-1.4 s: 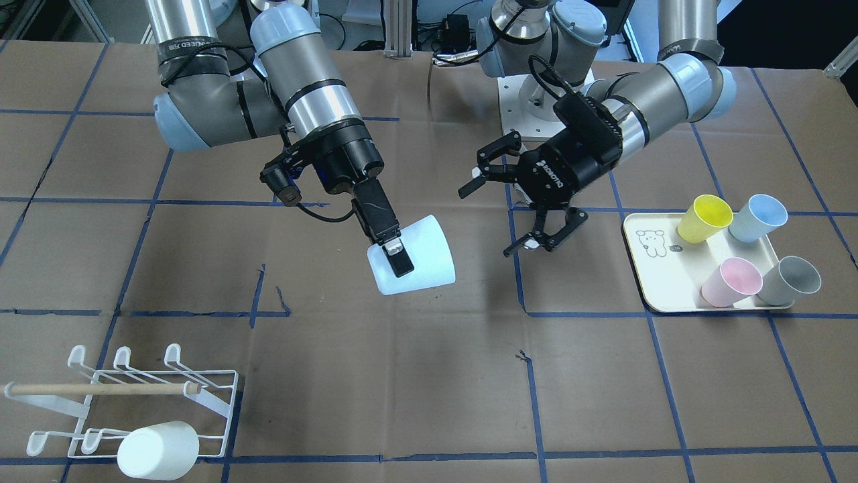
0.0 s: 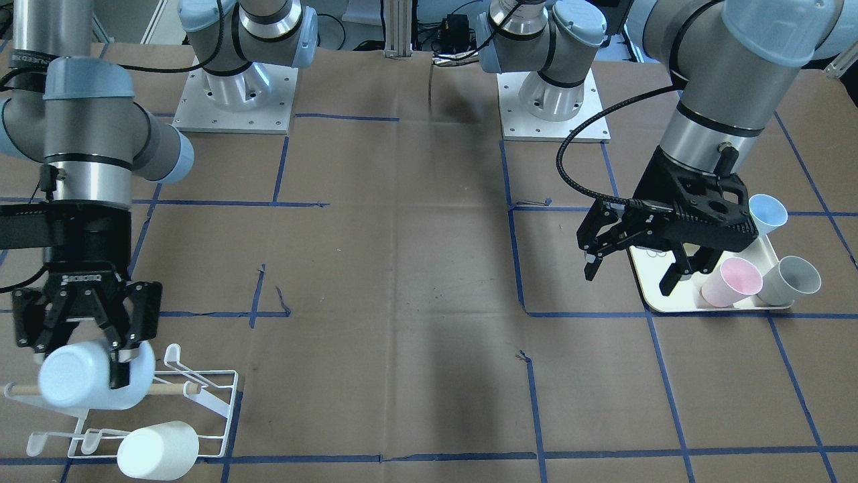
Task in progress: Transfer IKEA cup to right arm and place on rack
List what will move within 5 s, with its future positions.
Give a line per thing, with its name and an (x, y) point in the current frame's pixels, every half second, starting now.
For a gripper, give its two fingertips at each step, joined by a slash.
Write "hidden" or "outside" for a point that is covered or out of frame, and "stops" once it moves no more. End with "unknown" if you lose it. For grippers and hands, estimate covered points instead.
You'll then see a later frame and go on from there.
pale blue cup: (94, 376) (14, 433) (9, 443) (17, 444) (24, 445) (50, 448) stops
robot's left gripper: (659, 292)/(590, 278) (633, 220)/(567, 215) (620, 204)/(556, 199) (625, 201)/(561, 197) (619, 199)/(555, 194) (618, 198)/(555, 194) (632, 197)/(570, 196) (636, 196)/(575, 199) (625, 195)/(565, 200) stops
robot's right gripper: (122, 386)/(65, 389) outside outside (17, 472)/outside (35, 463)/outside (48, 455)/outside (25, 451)/outside (41, 418)/outside (117, 357)/(43, 358) (175, 276)/(110, 275) (201, 233)/(136, 230)

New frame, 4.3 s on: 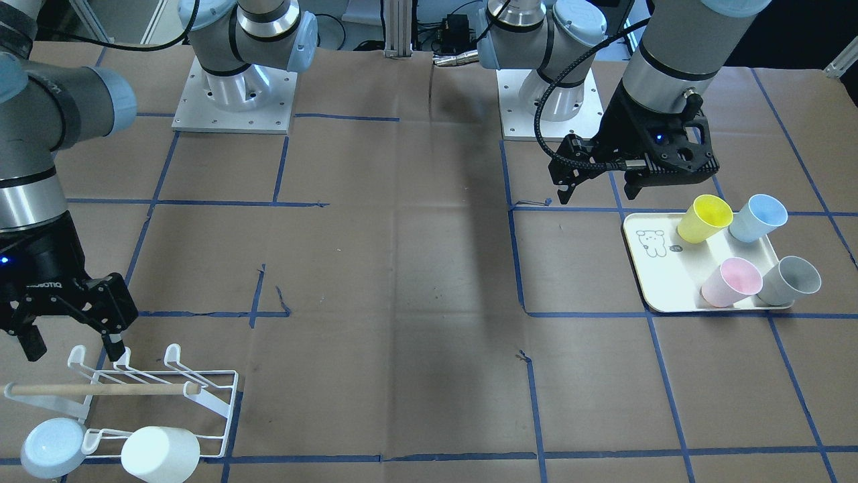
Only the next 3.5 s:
robot's right gripper: (154, 311)/(85, 311) (195, 247)/(132, 245) (206, 218)/(138, 215) (258, 201)/(189, 200) (245, 186)/(175, 182) (247, 179)/(177, 177) stops

